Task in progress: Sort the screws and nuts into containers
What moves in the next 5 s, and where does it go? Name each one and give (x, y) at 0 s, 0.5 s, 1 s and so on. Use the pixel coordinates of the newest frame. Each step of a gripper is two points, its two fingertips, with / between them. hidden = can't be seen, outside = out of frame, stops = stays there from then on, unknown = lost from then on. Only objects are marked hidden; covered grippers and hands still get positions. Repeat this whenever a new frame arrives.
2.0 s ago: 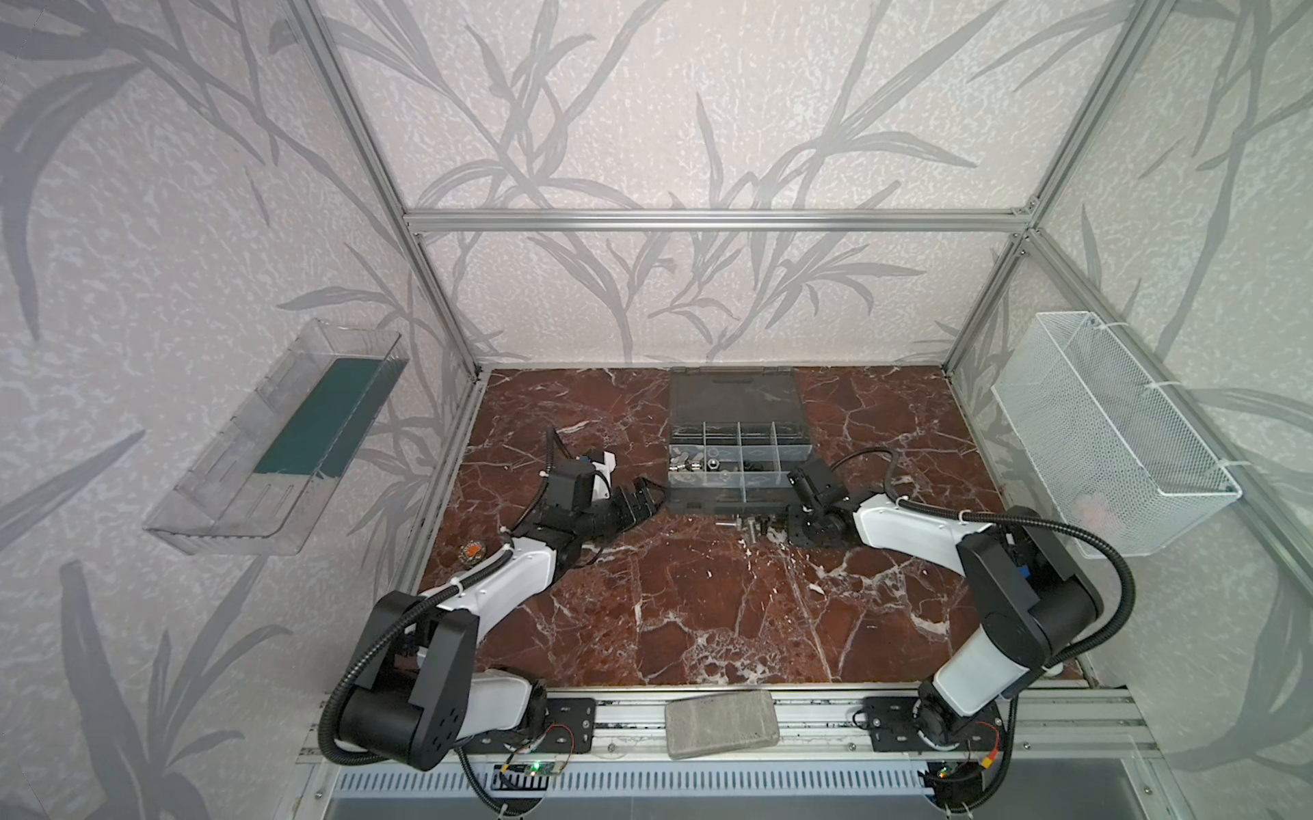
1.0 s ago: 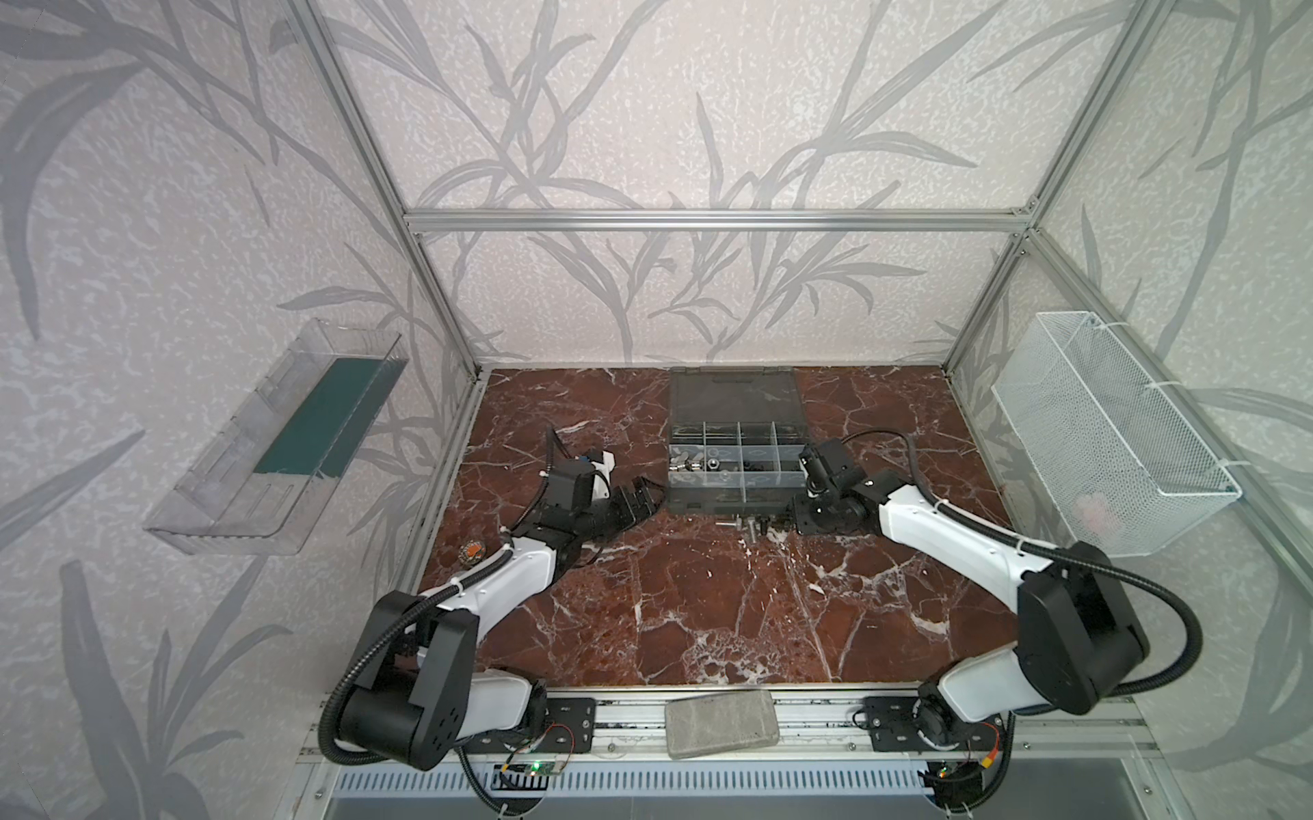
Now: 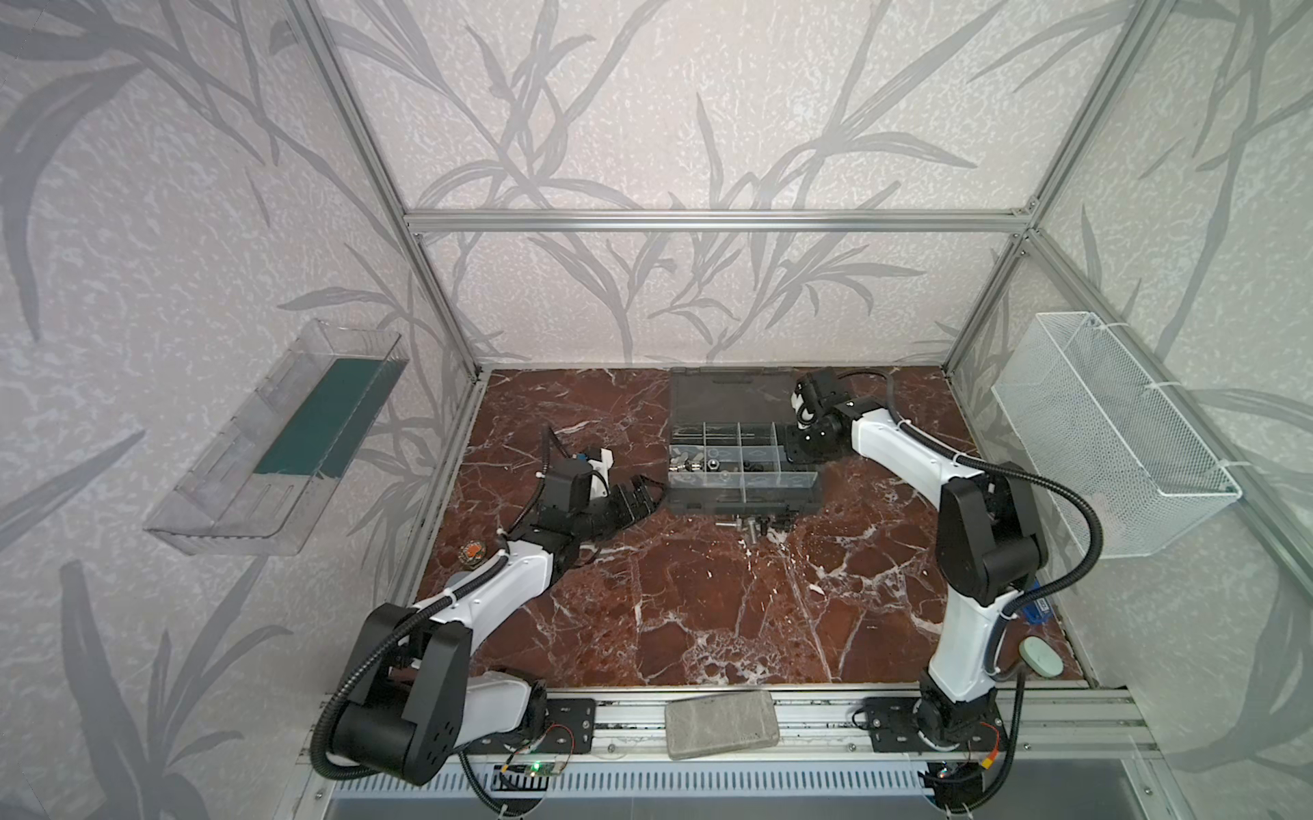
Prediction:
right gripper: (788, 455)/(790, 449) (788, 458)/(790, 451) (788, 461)/(788, 451) (791, 454)/(791, 444) (798, 504)/(804, 496) (775, 533)/(782, 523) stops

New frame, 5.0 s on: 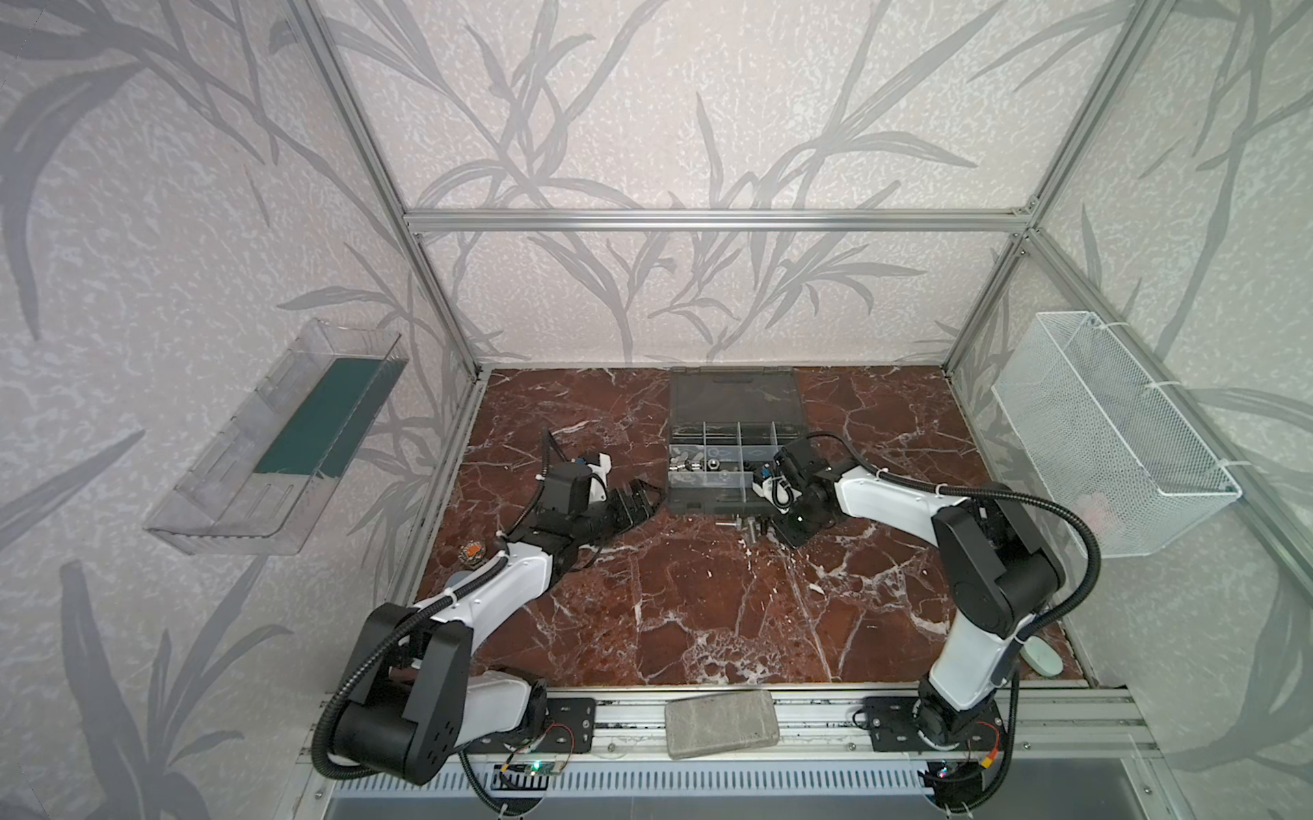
black bolt: (780, 525) (775, 506) (792, 461) (792, 457) (792, 459) hidden hidden hidden hidden hidden hidden
right gripper: (778, 531)/(784, 525) (773, 508)/(780, 502) (790, 463)/(794, 457) (790, 459)/(794, 453) (790, 461)/(794, 455) (788, 461)/(796, 453) (789, 469)/(796, 460) (793, 505)/(798, 495) (790, 520)/(793, 510) (784, 527)/(786, 517) (776, 527)/(778, 517)

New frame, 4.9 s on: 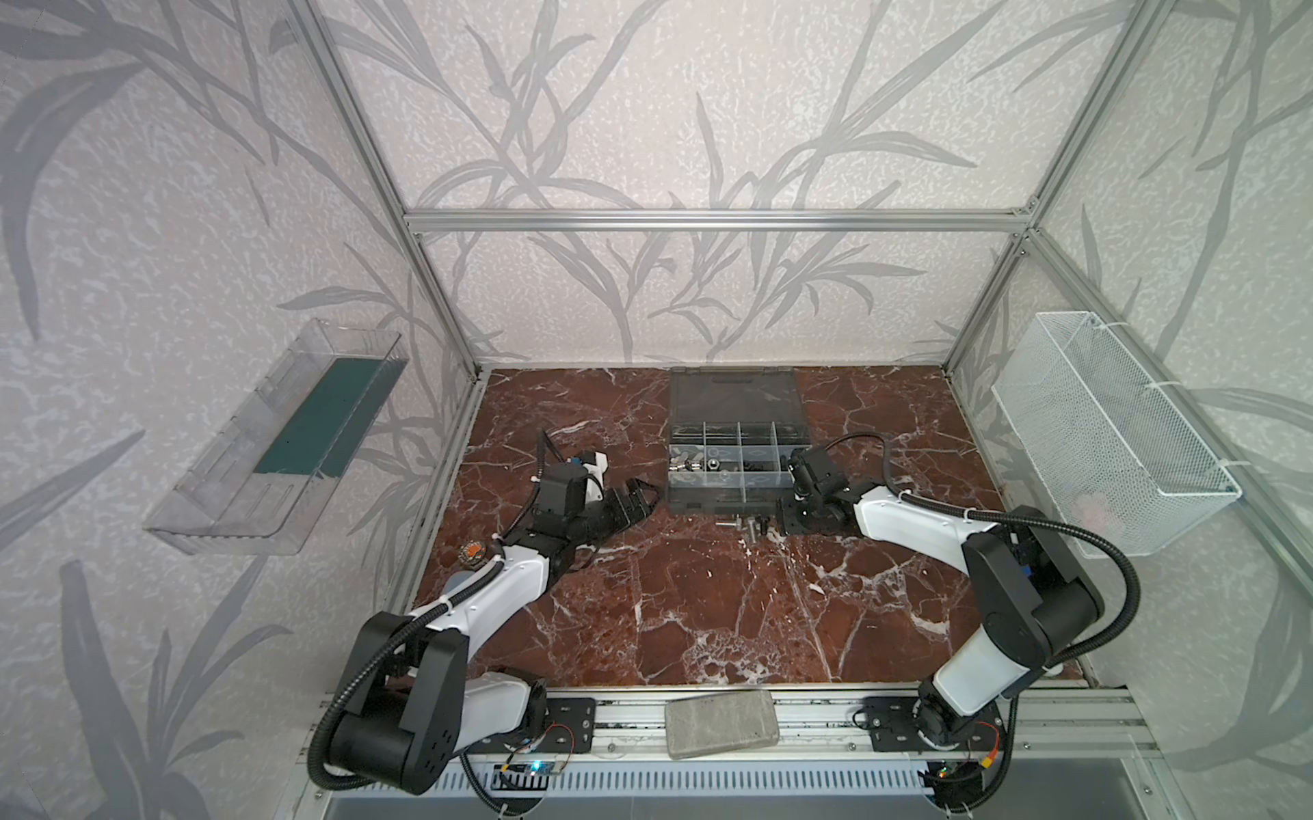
black bolt: (767, 523) (767, 523) (777, 523) (786, 523) (806, 490) (805, 455) (790, 453) hidden (792, 461) hidden hidden
right gripper: (778, 527)/(780, 517) (767, 529)/(769, 521) (777, 528)/(779, 521) (786, 527)/(788, 521) (806, 492)/(808, 486) (805, 457)/(807, 451) (790, 455)/(792, 449) (790, 457)/(792, 447) (802, 459)/(804, 449) (784, 494)/(786, 483) (758, 537)/(760, 525)

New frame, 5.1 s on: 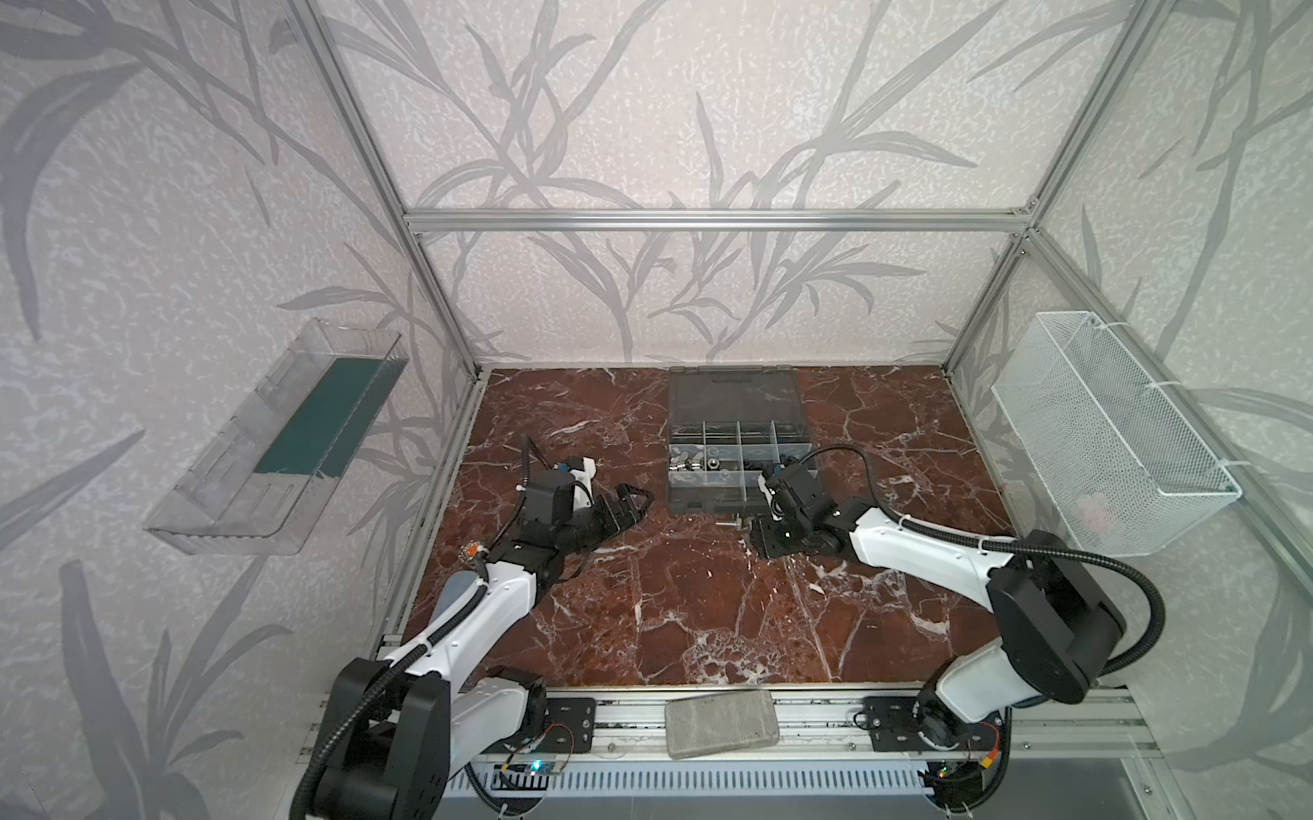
black bolt: hidden (761, 527) (761, 527) (765, 529) (801, 495) (807, 457) (803, 452) (801, 460) hidden hidden hidden
right gripper: (753, 545)/(755, 533) (757, 537)/(761, 525) (759, 531)/(763, 525) (763, 533)/(767, 527) (801, 497)/(803, 491) (807, 459)/(809, 453) (803, 454)/(805, 448) (802, 453)/(804, 444) (780, 487)/(784, 477) (752, 531)/(758, 520) (745, 541)/(753, 533)

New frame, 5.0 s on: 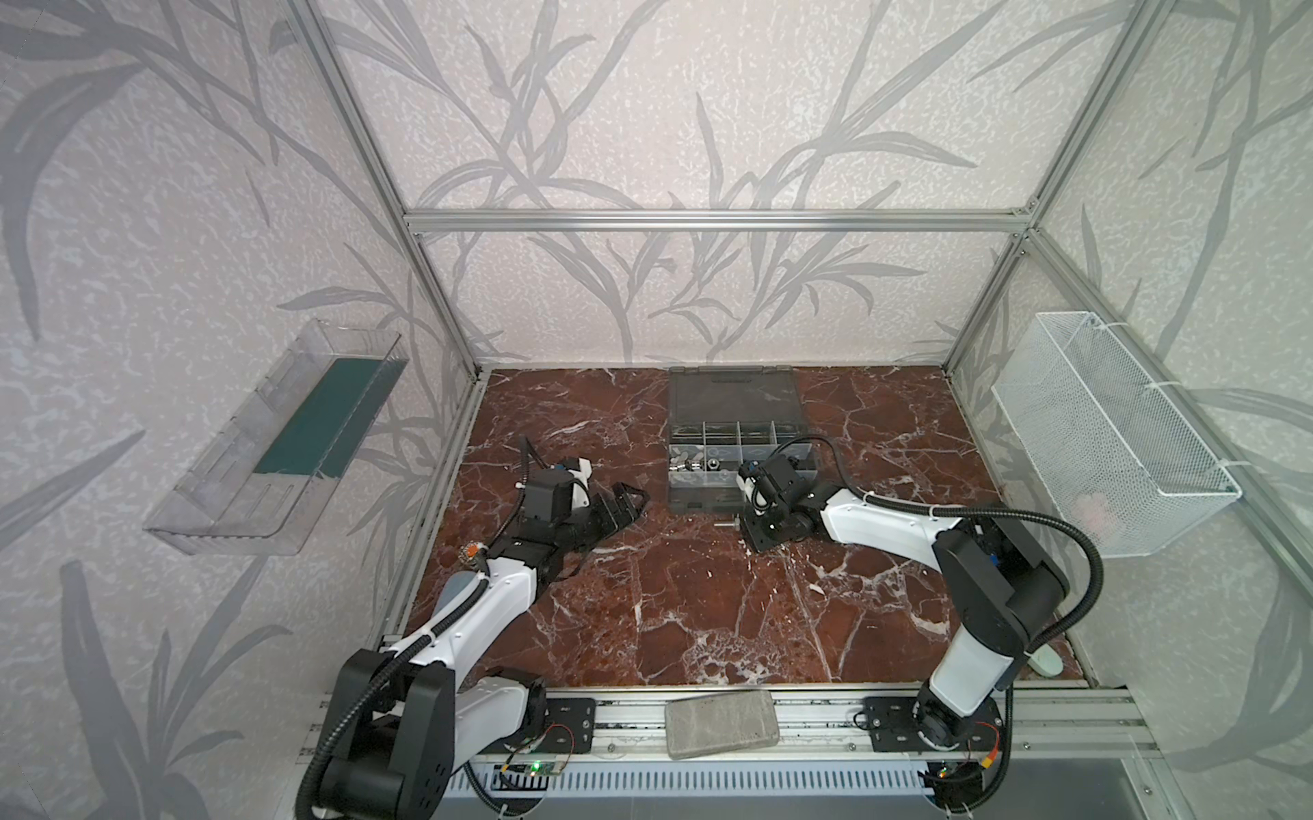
silver screw: hidden (749, 533) (749, 525) (748, 500) (738, 495) (728, 491) hidden hidden hidden hidden hidden
right gripper: (745, 541)/(753, 533) (745, 539)/(752, 533) (747, 529)/(751, 525) (745, 502)/(750, 498) (736, 497)/(740, 493) (726, 493)/(730, 489) (722, 493)/(728, 488) (722, 498)/(731, 491) (734, 515)/(743, 508) (733, 535)/(744, 529) (727, 533)/(738, 527)

